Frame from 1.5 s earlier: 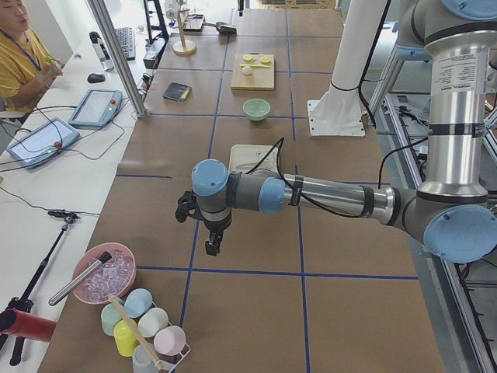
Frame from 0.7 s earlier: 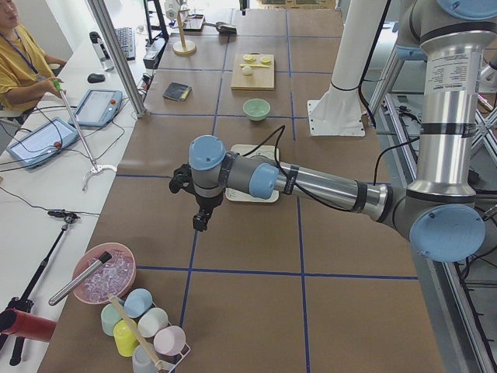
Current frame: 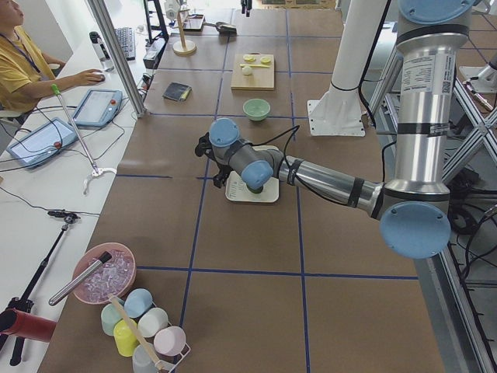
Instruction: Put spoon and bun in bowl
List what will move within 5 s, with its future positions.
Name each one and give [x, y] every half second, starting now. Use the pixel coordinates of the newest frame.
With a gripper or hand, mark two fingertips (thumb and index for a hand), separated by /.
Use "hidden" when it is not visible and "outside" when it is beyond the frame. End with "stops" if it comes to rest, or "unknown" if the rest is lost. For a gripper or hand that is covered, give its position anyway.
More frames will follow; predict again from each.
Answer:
robot's left gripper: [222, 186]/[236, 167] [230, 162]/[238, 145] [236, 164]/[240, 151] [240, 168]/[242, 157] [244, 168]/[246, 158] [246, 169]/[248, 161] [247, 163]/[247, 161] [248, 129]/[248, 127] [246, 99]/[246, 97] [244, 103]/[244, 99] [237, 117]/[241, 104]

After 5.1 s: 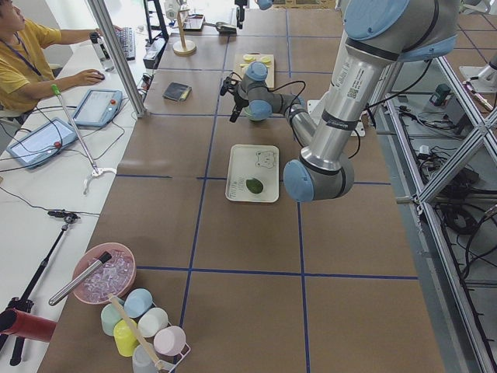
white round bun: hidden hidden [247, 70] [247, 70] [246, 70] [245, 71] [245, 73] [250, 85] [256, 96] [259, 106] [259, 112]
robot's left gripper: [230, 122]/[237, 108] [219, 136]/[229, 123] [219, 136]/[229, 123] [219, 138]/[229, 125] [219, 139]/[229, 126] [219, 139]/[229, 126] [217, 142]/[227, 129] [211, 146]/[222, 134] [210, 146]/[222, 134] [212, 151]/[223, 138] [210, 156]/[222, 144]
robot's right gripper: [242, 32]/[240, 31] [243, 60]/[243, 57] [247, 72]/[247, 66] [249, 74]/[249, 67] [249, 75]/[248, 71] [245, 76]/[245, 74] [244, 86]/[244, 85] [255, 100]/[256, 99] [257, 103]/[260, 98] [257, 103]/[260, 98] [257, 98]/[260, 94]

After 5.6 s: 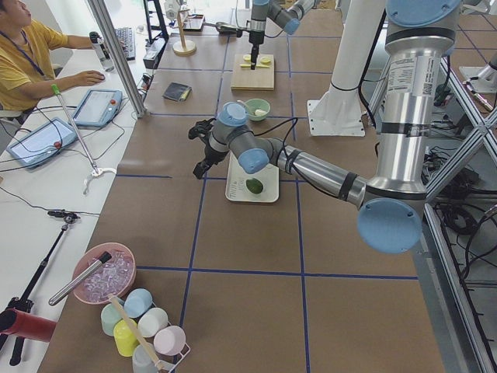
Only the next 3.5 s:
hand on the left: [99, 73]/[105, 77] [99, 73]/[105, 76] [99, 73]/[105, 76] [99, 72]/[106, 75] [66, 53]/[69, 53] [32, 32]/[30, 30] [12, 19]/[8, 15] [10, 16]/[5, 9]
robot's left gripper: [196, 182]/[213, 169] [189, 215]/[208, 200] [213, 236]/[227, 214] [212, 246]/[226, 224] [208, 248]/[222, 225] [202, 246]/[213, 222] [193, 249]/[203, 221] [174, 244]/[186, 217]
robot's right gripper: [252, 65]/[253, 61] [248, 32]/[246, 28] [250, 17]/[247, 13] [252, 15]/[249, 10] [253, 13]/[249, 8] [247, 8]/[243, 3] stops

